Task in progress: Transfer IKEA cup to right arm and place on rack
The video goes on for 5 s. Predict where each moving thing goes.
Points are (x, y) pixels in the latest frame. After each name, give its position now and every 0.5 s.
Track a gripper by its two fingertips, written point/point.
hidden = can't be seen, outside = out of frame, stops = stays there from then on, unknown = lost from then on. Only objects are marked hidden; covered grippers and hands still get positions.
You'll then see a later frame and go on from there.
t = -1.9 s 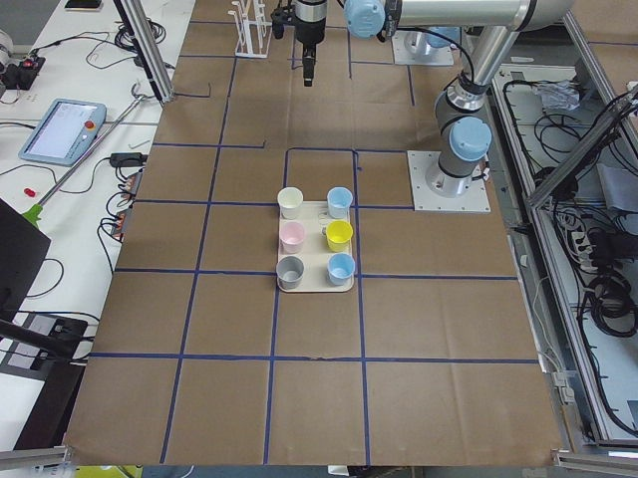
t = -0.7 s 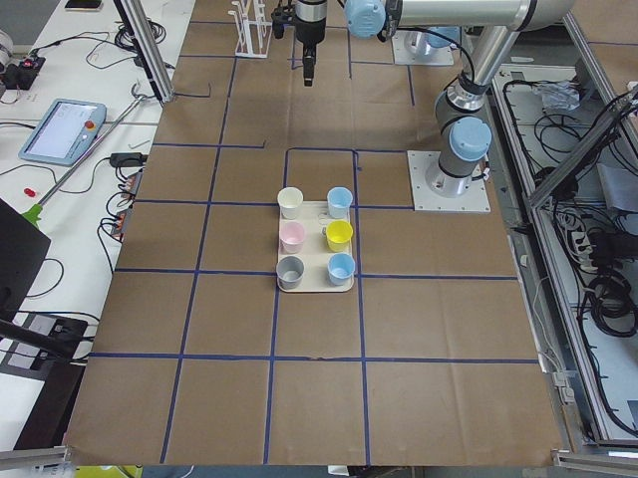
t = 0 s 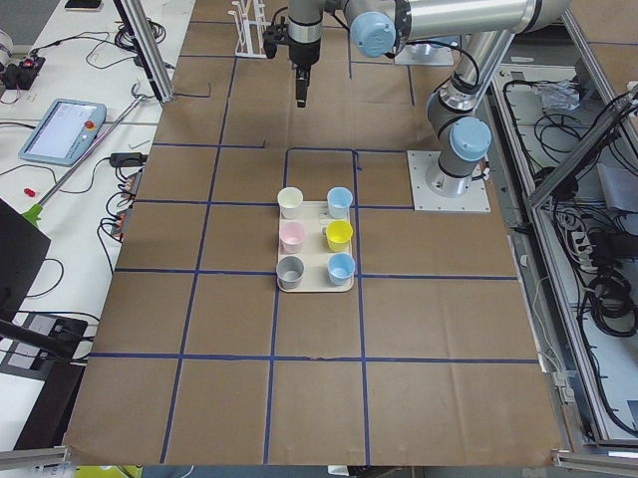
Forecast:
cream plastic cup: (290, 203) (290, 203) (290, 203) (290, 203) (290, 203) (290, 203) (291, 204) (291, 205) (284, 188) (276, 168) (267, 125)
robot's left gripper: (302, 108)/(304, 86) (303, 151)/(307, 127) (301, 174)/(304, 150) (297, 191)/(300, 168) (296, 199)/(298, 176) (294, 203)/(297, 180) (294, 202)/(296, 181) (294, 199)/(295, 191) (286, 189)/(286, 188) (278, 158)/(278, 157) (269, 105)/(270, 105)
robot's right gripper: outside outside outside outside outside outside outside outside outside outside (285, 11)/(289, 7)

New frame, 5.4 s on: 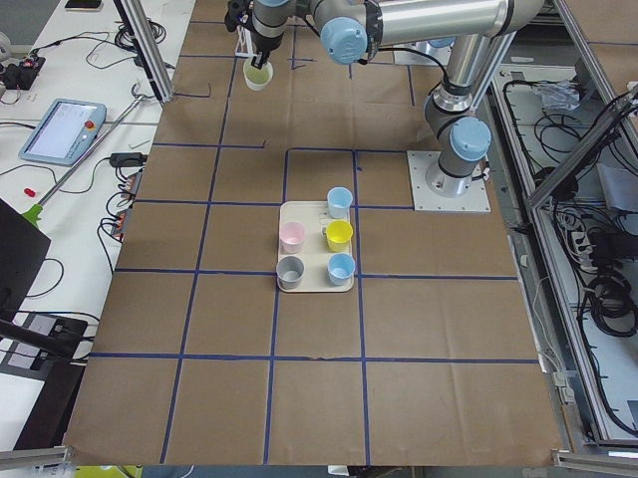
cream plastic cup: (258, 75) (264, 62) (269, 50) (274, 42) (278, 38) (282, 36) (283, 36) (283, 36) (283, 36) (283, 35) (280, 32)
robot's left gripper: (262, 59)/(263, 59) (260, 34)/(260, 33) (276, 36)/(276, 35) (291, 35)/(291, 35) (298, 28)/(299, 27) (295, 33)/(295, 32) stops
robot's right gripper: (284, 12)/(290, 17) (285, 9)/(295, 26) (282, 7)/(292, 28) (281, 15)/(294, 38) (278, 15)/(292, 39) (275, 10)/(289, 35) (274, 14)/(288, 39) (270, 19)/(285, 44) (270, 22)/(284, 45) stops

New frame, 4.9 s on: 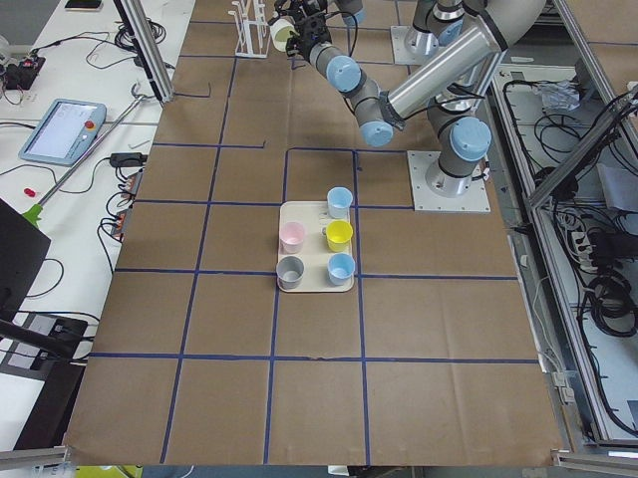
cream plastic cup: (283, 35) (272, 24) (261, 13) (252, 4) hidden hidden (226, 0) (229, 7) (232, 17) stops
robot's left gripper: (294, 32)/(296, 31) (285, 38)/(305, 28) (270, 57)/(293, 42) (249, 91)/(262, 67) (251, 102)/(256, 79) (287, 91)/(288, 71) (307, 91)/(307, 70) (327, 125)/(326, 103) (349, 161)/(347, 136) (349, 180)/(347, 157) (344, 197)/(342, 174)
robot's right gripper: (271, 26)/(281, 44) (270, 26)/(281, 44) (255, 12)/(265, 30) outside/(248, 1) outside outside outside outside (223, 3)/outside outside outside

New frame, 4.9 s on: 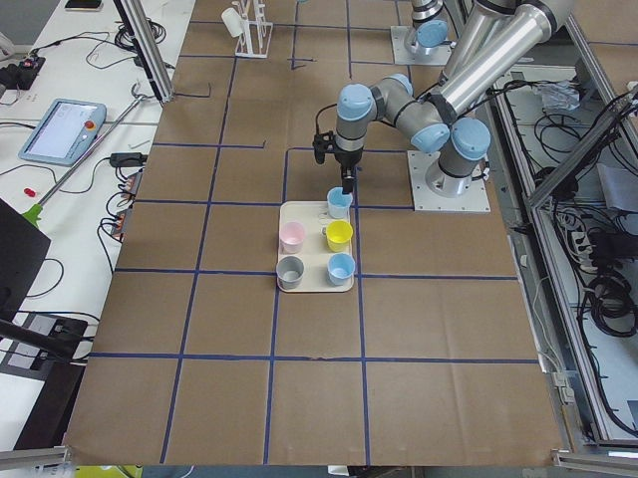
light blue plastic cup: (339, 202) (338, 204) (338, 205) (334, 203) (310, 182) (270, 124) (255, 88) (259, 68) (262, 48) (268, 42) (276, 43)
robot's left gripper: (345, 193)/(344, 170) (341, 203)/(340, 181) (340, 203)/(339, 187) (333, 195)/(333, 195) (312, 171)/(312, 171) (269, 116)/(270, 115) (252, 60)/(252, 60) (243, 36)/(243, 36) (271, 37)/(271, 37) (290, 44)/(290, 44) (292, 43)/(292, 43)
robot's right gripper: outside outside outside outside outside/(272, 4) outside/(280, 15) outside/(281, 17) outside/(283, 22) (274, 10)/(289, 33) (274, 14)/(290, 36) (274, 19)/(290, 41)

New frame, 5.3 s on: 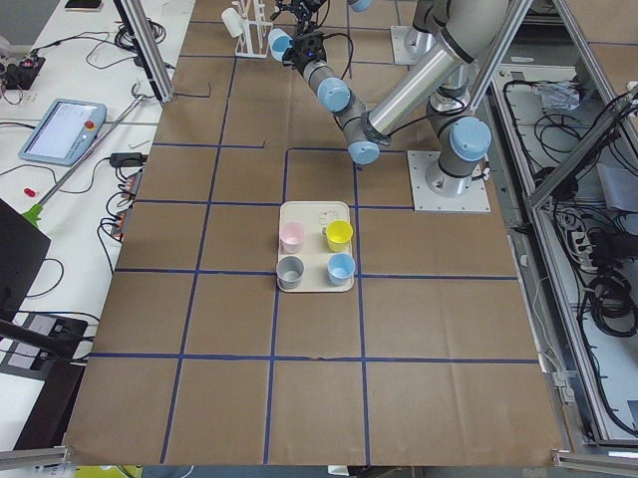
light blue plastic cup: (280, 44) (280, 44) (280, 44) (280, 44) (280, 44) (281, 43) (281, 43) (279, 40) (261, 16) (251, 2) hidden
robot's left gripper: (292, 42)/(293, 42) (293, 42)/(293, 42) (293, 42)/(293, 42) (293, 42)/(293, 42) (292, 42)/(293, 42) (285, 45)/(296, 41) (275, 54)/(299, 42) (254, 73)/(276, 54) (224, 99)/(236, 73) (240, 105)/(244, 80) (284, 100)/(286, 80)
robot's right gripper: (273, 21)/(290, 42) (270, 27)/(288, 47) (267, 30)/(285, 50) (267, 32)/(283, 51) (269, 36)/(282, 51) (270, 37)/(282, 51) (269, 37)/(282, 51) (265, 34)/(278, 48) (247, 3)/(258, 18) outside outside

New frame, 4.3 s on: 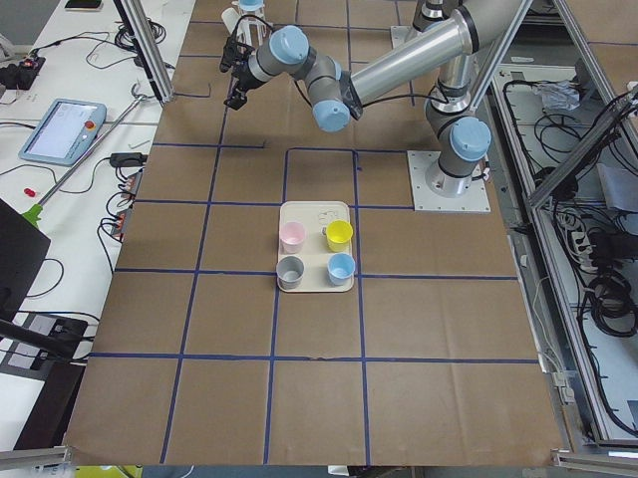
robot's left gripper: (226, 103)/(233, 77) (265, 107)/(267, 85) (300, 91)/(300, 71) stops

